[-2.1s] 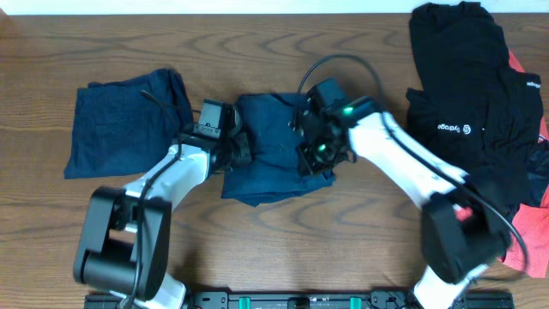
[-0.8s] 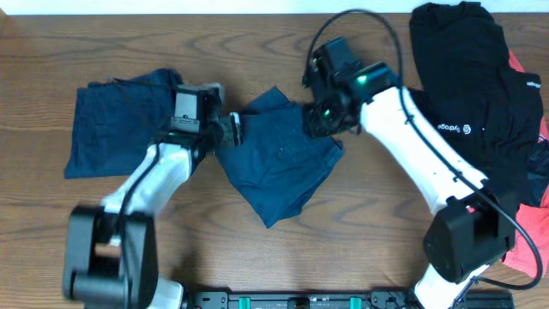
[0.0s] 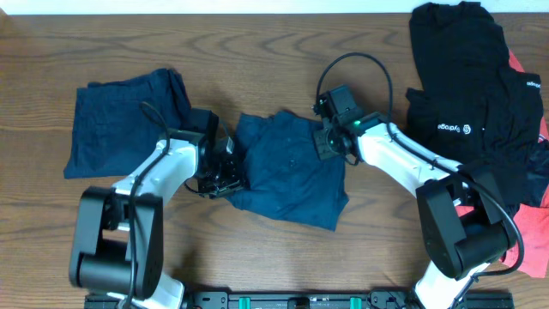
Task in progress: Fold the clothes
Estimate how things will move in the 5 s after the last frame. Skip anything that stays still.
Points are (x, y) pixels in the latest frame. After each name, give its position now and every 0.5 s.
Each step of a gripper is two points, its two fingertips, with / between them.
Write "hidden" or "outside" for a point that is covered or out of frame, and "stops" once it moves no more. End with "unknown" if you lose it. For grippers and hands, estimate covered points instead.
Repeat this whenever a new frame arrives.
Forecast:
folded navy shorts: (288, 168) (292, 167) (293, 167) (298, 167) (243, 132) (163, 121) (131, 113) (118, 100) (109, 93) (109, 106) (106, 113)
folded navy garment: (128, 125) (128, 125) (128, 125) (128, 125) (128, 125) (127, 125) (115, 121) (111, 120) stops
robot's left gripper: (234, 192)/(248, 187) (217, 148)/(252, 142) (230, 149)/(263, 145) (271, 160)/(272, 160) (217, 123)/(218, 123) (129, 122)/(131, 122) (86, 114)/(87, 114) (90, 105)/(91, 105) (79, 85)/(80, 84) (64, 98)/(71, 95) (38, 116)/(80, 97)
robot's right gripper: (320, 146)/(334, 142) (320, 143)/(339, 138) (320, 127)/(341, 122) (322, 129)/(343, 123) (331, 120)/(352, 115) (333, 119)/(355, 114) (334, 119)/(356, 114) (335, 119)/(358, 115) (337, 120)/(359, 115) (337, 120)/(359, 115) (333, 118)/(364, 112)

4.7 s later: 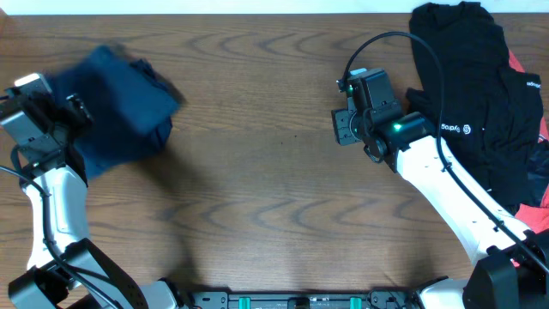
robot's left gripper: (37, 112)/(73, 98) (75, 110)/(114, 94) (178, 157)/(217, 152) (153, 153)/(201, 153) (149, 170)/(198, 173) stops
robot's right gripper: (337, 120)/(359, 115) (337, 108)/(371, 105) (379, 112)/(420, 117) (418, 104)/(466, 114) (433, 168)/(482, 180) (422, 212)/(469, 225) (422, 195)/(469, 204) (405, 169)/(451, 168) (400, 173)/(448, 170) stops

